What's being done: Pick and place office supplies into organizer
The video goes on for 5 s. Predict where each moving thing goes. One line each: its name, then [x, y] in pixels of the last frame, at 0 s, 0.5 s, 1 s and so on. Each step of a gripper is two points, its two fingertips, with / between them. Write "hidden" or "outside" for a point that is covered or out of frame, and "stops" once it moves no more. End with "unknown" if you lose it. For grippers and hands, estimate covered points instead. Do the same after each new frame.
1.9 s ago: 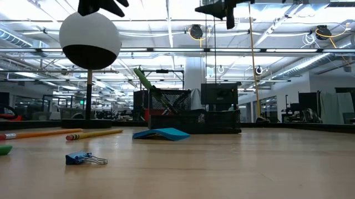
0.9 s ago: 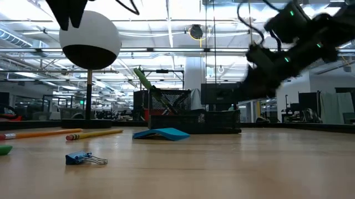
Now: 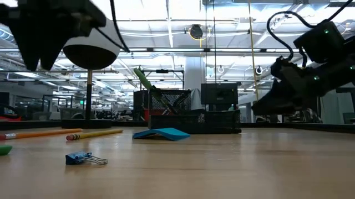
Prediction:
orange pencil: [41, 134] [41, 134] [41, 134] [41, 134] [41, 134] [41, 134] [39, 133] [39, 133] [43, 130] [50, 122] [60, 98]
robot's left gripper: [29, 70]/[42, 71] [9, 96]/[24, 98] [2, 121]/[18, 122] [7, 126]/[23, 127] [2, 141]/[19, 141] [3, 142]/[20, 142] [12, 142]/[14, 142] [13, 142]/[14, 142] [19, 138]/[19, 138] [27, 126]/[27, 126] [42, 98]/[42, 98]
robot's right gripper: [258, 111]/[260, 115] [251, 97]/[253, 102] stops

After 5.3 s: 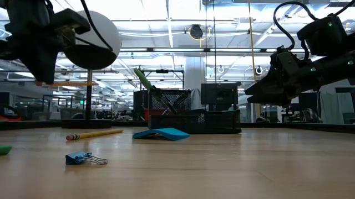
orange pencil: [66, 84] [82, 62] [99, 40] [115, 18] [115, 8] hidden [158, 127] stops
yellow pencil: [94, 134] [94, 134] [94, 134] [94, 134] [94, 134] [89, 134] [84, 134] [90, 135] [102, 135] [116, 135] [132, 135]
robot's left gripper: [50, 85]/[50, 85] [72, 66]/[72, 66] [101, 35]/[101, 35] [113, 16]/[113, 16] outside outside outside [120, 29]/[127, 17] [137, 60]/[147, 48] [135, 84]/[147, 74] [137, 87]/[149, 77]
robot's right gripper: [251, 97]/[253, 103] [251, 97]/[253, 103] [249, 92]/[252, 101] [245, 78]/[249, 93] [231, 22]/[226, 41] [204, 21]/[202, 33] [206, 32]/[205, 45] stops

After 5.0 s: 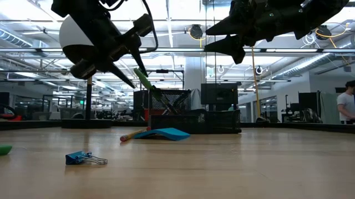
orange pencil: [158, 127] [158, 127] [158, 127] [158, 127] [152, 129] [146, 131] [143, 131] [141, 132] [119, 133] [112, 133] [111, 133]
yellow pencil: [132, 135] [134, 135] [134, 135] [134, 135] [112, 135] [89, 134] [70, 134] [54, 134] [47, 134] [45, 134] [44, 134]
robot's left gripper: [137, 87]/[149, 77] [144, 113]/[157, 103] [139, 116]/[154, 110] [143, 130]/[157, 124] [137, 135]/[152, 130] [135, 138]/[150, 133] [132, 139]/[133, 139] [122, 142]/[130, 141] [90, 145]/[99, 145] [85, 145]/[93, 146] [82, 146]/[89, 146]

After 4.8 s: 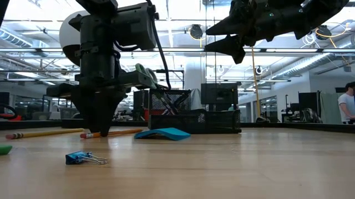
orange pencil: [112, 133] [111, 133] [110, 133] [110, 131] [109, 122] [120, 111] [122, 94] [120, 80] [117, 68] [118, 55] [128, 42]
robot's left gripper: [82, 146]/[90, 147] [85, 146]/[86, 146] [88, 145]/[88, 145] [94, 138]/[94, 138] [98, 125]/[98, 125] [114, 114]/[114, 114] [117, 96]/[117, 96] [106, 90]/[106, 90] [106, 82]/[106, 82] [110, 57]/[110, 57] [125, 43]/[125, 43]
robot's right gripper: [207, 34]/[206, 47] [207, 34]/[206, 47] [207, 34]/[206, 47] [207, 34]/[206, 47] [207, 34]/[206, 47] [207, 34]/[206, 47] [207, 34]/[206, 47] [207, 35]/[206, 47] [207, 35]/[206, 47] [207, 35]/[206, 47] [202, 10]/[201, 27]

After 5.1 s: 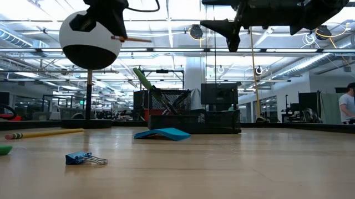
orange pencil: [130, 39] [136, 12] hidden hidden hidden hidden hidden hidden hidden [198, 0] [197, 0]
robot's left gripper: [126, 40]/[126, 40] [131, 11]/[131, 11] outside outside outside outside outside outside outside outside outside
robot's right gripper: [202, 4]/[201, 22] outside/[200, 16] outside outside outside outside outside outside outside outside outside

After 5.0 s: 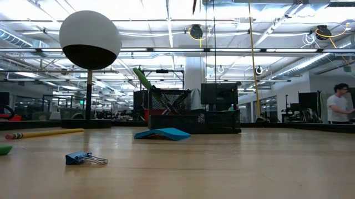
orange pencil: [197, 0] [190, 0] [177, 29] [175, 47] [172, 66] [170, 82] [168, 92] stops
robot's left gripper: outside outside outside outside outside outside outside outside outside outside [104, 30]/[110, 23]
robot's right gripper: outside outside [170, 20]/[170, 21] [163, 46]/[163, 46] [164, 65]/[164, 65] [167, 75]/[167, 75] [166, 73]/[169, 75] [172, 20]/[174, 27] outside stops

